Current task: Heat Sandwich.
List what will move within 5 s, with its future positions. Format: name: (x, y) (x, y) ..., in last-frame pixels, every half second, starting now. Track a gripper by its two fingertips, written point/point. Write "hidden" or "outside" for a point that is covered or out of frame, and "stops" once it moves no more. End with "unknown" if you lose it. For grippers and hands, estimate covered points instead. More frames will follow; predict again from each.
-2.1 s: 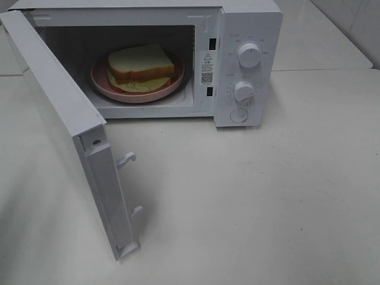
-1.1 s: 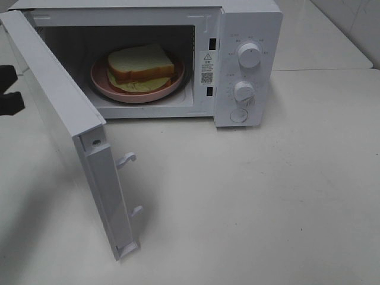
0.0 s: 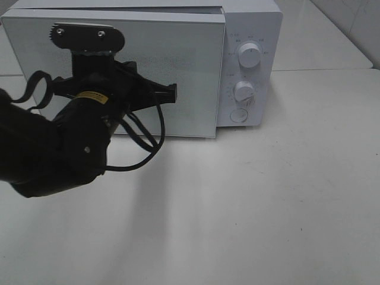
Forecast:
left gripper: (126, 67)/(134, 68) (150, 51)/(157, 51) (162, 47)/(169, 47) (165, 48)/(172, 48) (163, 46)/(170, 46) (158, 43)/(165, 43) (157, 42)/(164, 42) (162, 42)/(169, 42) (191, 46)/(199, 46) (224, 60)/(233, 64) (145, 40)/(152, 45)

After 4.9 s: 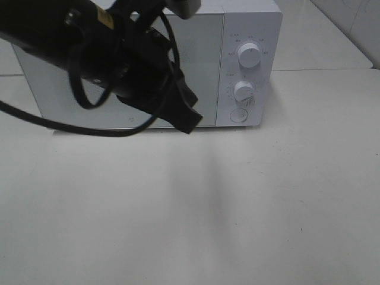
left gripper: (163, 43)/(170, 48) (72, 30)/(81, 36) outside outside outside outside outside outside outside outside outside

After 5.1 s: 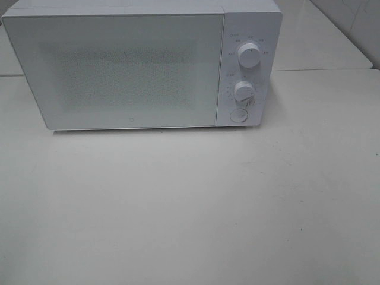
right gripper: outside outside outside outside outside (332, 30)/(379, 21) (277, 48)/(328, 34) (240, 77)/(284, 69) (234, 91)/(273, 87) (231, 97)/(267, 94) (224, 95)/(260, 93)

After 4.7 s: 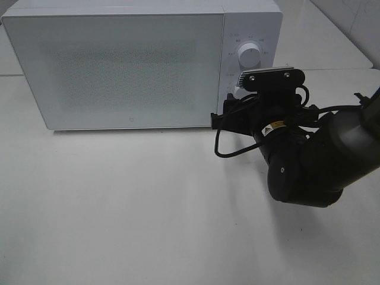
right gripper: (230, 97)/(265, 95) (220, 94)/(256, 92) (222, 93)/(257, 91) (227, 92)/(256, 91) (234, 90)/(253, 93) (237, 86)/(250, 98) (242, 83)/(245, 100) (243, 81)/(244, 101) (240, 80)/(242, 106) (237, 74)/(241, 109) (242, 77)/(250, 114)

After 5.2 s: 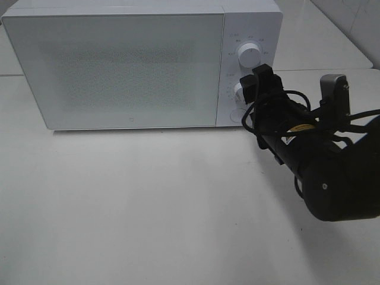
right gripper: (245, 81)/(256, 118) (245, 55)/(246, 81) (240, 112)/(270, 101) (244, 116)/(280, 95) (236, 111)/(270, 90) (285, 99)/(318, 86) outside outside outside outside outside

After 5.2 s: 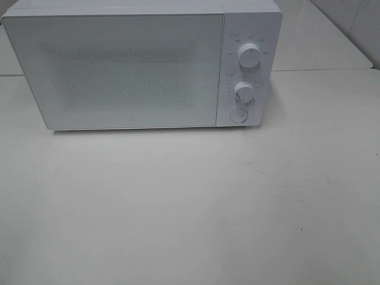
right gripper: outside outside outside outside (348, 38)/(353, 27) (295, 71)/(299, 60) (265, 88)/(268, 80) (235, 106)/(238, 101) (227, 115)/(229, 111) (233, 118)/(234, 113) (237, 118)/(237, 114)

